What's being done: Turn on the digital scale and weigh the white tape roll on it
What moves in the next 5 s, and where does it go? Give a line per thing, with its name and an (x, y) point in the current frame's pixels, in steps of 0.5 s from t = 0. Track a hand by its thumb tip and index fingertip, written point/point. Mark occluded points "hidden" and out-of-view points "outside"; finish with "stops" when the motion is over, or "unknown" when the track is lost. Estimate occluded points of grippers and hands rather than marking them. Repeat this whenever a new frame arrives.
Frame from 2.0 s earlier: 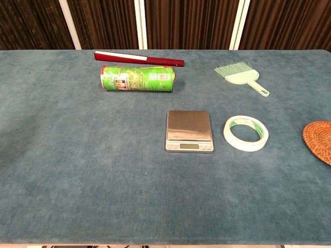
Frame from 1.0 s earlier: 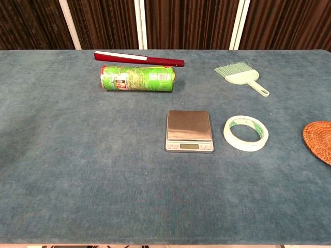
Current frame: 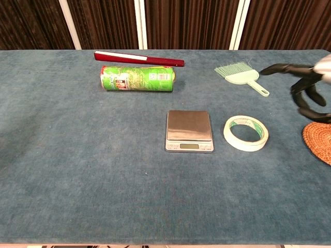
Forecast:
silver and black robot hand: (300, 110)/(261, 73) (251, 116)/(212, 96) (228, 132)/(188, 121) (221, 143)/(183, 135) (215, 147)/(178, 140) (208, 149)/(173, 142) (205, 150)/(170, 143) (204, 150)/(170, 143) (205, 151)/(171, 144) stops

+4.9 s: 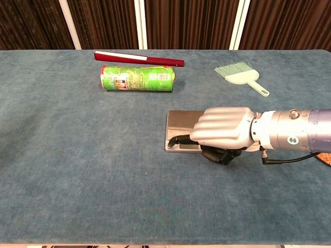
white tape roll: (246, 133) (246, 133) (246, 133) (246, 133) (246, 133) (246, 133) (246, 133) (246, 134) (247, 134) (228, 124) (197, 125)
silver and black robot hand: (203, 153)/(170, 146) (203, 153)/(169, 146) (201, 152)/(169, 145) (200, 131)/(165, 112) (226, 134)/(190, 103) (246, 146)/(209, 114) (255, 149)/(218, 118) (259, 149)/(221, 118) (258, 149)/(224, 122) (240, 138)/(206, 111) (208, 137)/(176, 112)

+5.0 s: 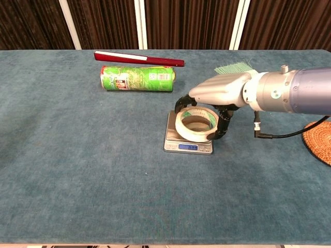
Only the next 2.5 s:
silver and black robot hand: (208, 137)/(176, 112) (202, 137)/(171, 111) (202, 136)/(172, 110) (204, 137)/(170, 109) (225, 120)/(187, 85) (241, 107)/(200, 67)

